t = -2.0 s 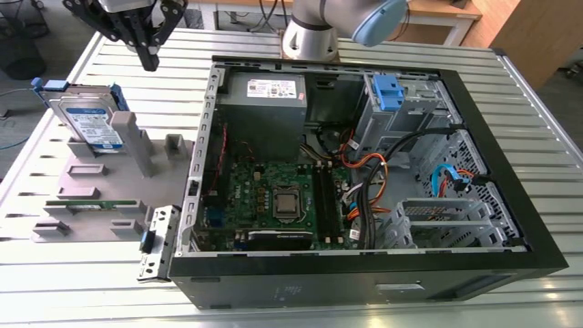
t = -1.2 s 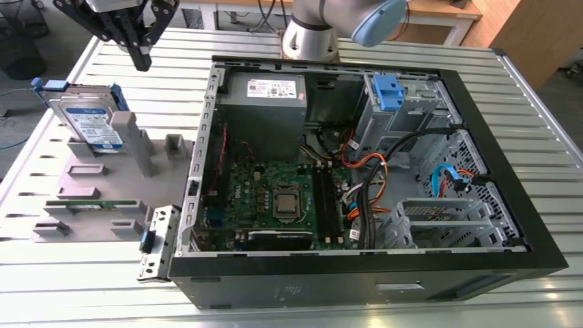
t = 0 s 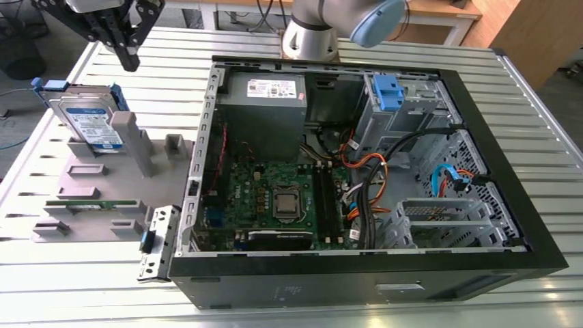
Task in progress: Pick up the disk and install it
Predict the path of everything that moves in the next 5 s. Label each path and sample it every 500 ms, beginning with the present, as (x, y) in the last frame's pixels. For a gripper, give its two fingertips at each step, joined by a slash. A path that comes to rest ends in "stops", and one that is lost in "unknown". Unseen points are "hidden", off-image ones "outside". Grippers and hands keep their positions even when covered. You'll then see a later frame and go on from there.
gripper: (135, 67)/(135, 67) (128, 67)/(128, 67) (122, 67)/(122, 67) (117, 67)/(116, 67) (111, 67)/(111, 67) (105, 67)/(105, 67) (99, 67)/(99, 67) (94, 68)/(94, 68) (88, 68)/(88, 68) (84, 70)/(83, 70) (81, 71)/(81, 71)

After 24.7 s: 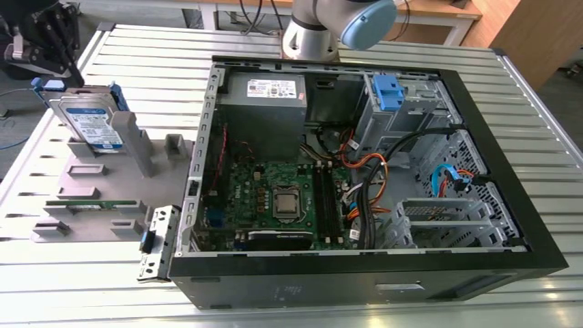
gripper: (78, 86)/(78, 86) (79, 84)/(79, 85) (79, 84)/(79, 84) (78, 85)/(78, 85) (77, 85)/(77, 86) (77, 85)/(77, 86) (77, 85)/(77, 86) (80, 82)/(75, 89) (82, 76)/(71, 94) stops

